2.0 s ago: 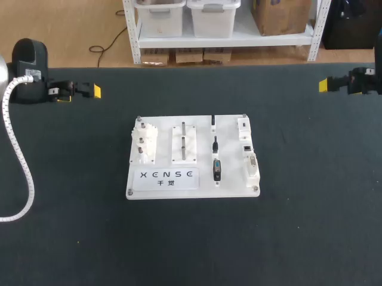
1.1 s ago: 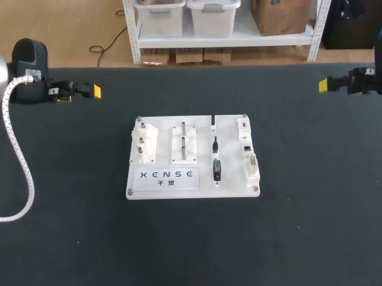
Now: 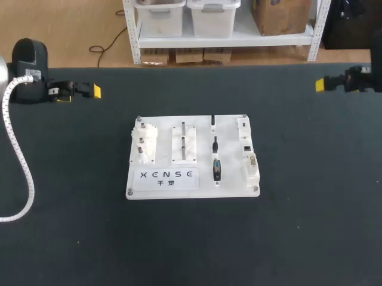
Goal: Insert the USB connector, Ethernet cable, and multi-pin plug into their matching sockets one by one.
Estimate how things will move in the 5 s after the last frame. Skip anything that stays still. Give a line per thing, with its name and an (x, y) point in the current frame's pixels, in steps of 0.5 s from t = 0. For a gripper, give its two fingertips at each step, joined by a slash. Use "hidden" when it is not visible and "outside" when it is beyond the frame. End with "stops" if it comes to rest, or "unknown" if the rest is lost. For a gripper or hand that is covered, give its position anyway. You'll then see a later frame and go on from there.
small black USB connector: (213, 120) (213, 120) (213, 120) (213, 120) (213, 120) (213, 120) (213, 120) (213, 120) (213, 120) (216, 120) (225, 118)
robot's right gripper: (318, 88)/(345, 88) (258, 79)/(290, 77) (217, 104)/(253, 101) (209, 106)/(245, 102) (204, 106)/(240, 107) (199, 114)/(234, 114) (202, 117)/(233, 117) (210, 121)/(224, 120) (213, 122)/(220, 121) (213, 122)/(217, 121) (212, 116)/(215, 116)

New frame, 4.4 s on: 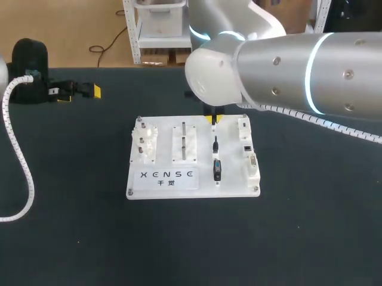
small black USB connector: (214, 120) (223, 119) (232, 117) (242, 115) (246, 118) (247, 119) stops
robot's right gripper: (214, 122)/(217, 121) (212, 118)/(215, 118) (219, 109)/(222, 109) (241, 116)/(244, 116) (247, 119)/(250, 119) (246, 119)/(249, 119) (245, 120)/(248, 120) (245, 119)/(248, 119) (245, 119)/(249, 119) (246, 122)/(249, 122) (246, 123)/(249, 123)

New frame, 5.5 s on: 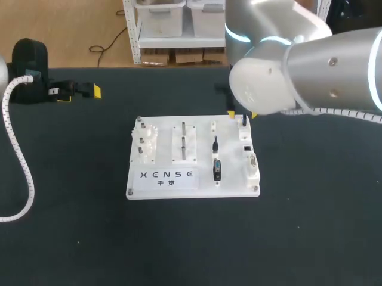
black Ethernet plug: (215, 145) (215, 145) (215, 145) (215, 145) (215, 145) (215, 145) (215, 145) (215, 145) (215, 145) (218, 141) (229, 138)
robot's right gripper: (235, 116)/(251, 116) (210, 124)/(246, 124) (208, 140)/(244, 139) (208, 140)/(244, 140) (207, 145)/(243, 144) (213, 149)/(233, 148) (211, 149)/(227, 148) (212, 148)/(223, 148) (214, 149)/(220, 148) (214, 144)/(220, 144) (233, 141)/(239, 141)

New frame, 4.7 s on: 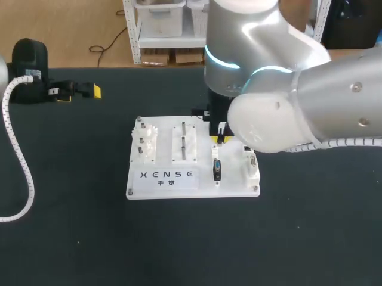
black Ethernet plug: (220, 138) (235, 139) (249, 139) (248, 140) (249, 142) (249, 143) (248, 142) (248, 142) hidden hidden hidden
robot's right gripper: (219, 141)/(224, 141) (240, 141)/(246, 141) (248, 143)/(253, 143) (247, 144)/(252, 144) (248, 145)/(253, 146) (248, 147)/(253, 148) (241, 141)/(253, 142) (213, 147)/(251, 148) (206, 162)/(245, 161) (205, 169)/(236, 168) (210, 171)/(229, 170)

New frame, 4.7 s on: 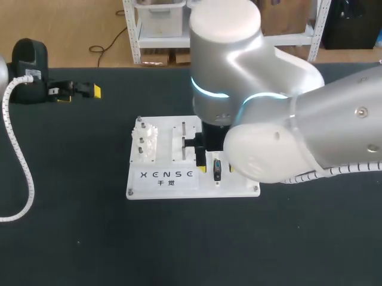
black multi-pin plug: (217, 170) (216, 168) (216, 167) (219, 164) (234, 156) (249, 150) (256, 154) stops
robot's right gripper: (208, 170)/(231, 169) (210, 170)/(227, 169) (215, 170)/(222, 170) (213, 164)/(220, 163) (226, 151)/(233, 151) (247, 150)/(254, 150) (253, 154)/(261, 154) stops

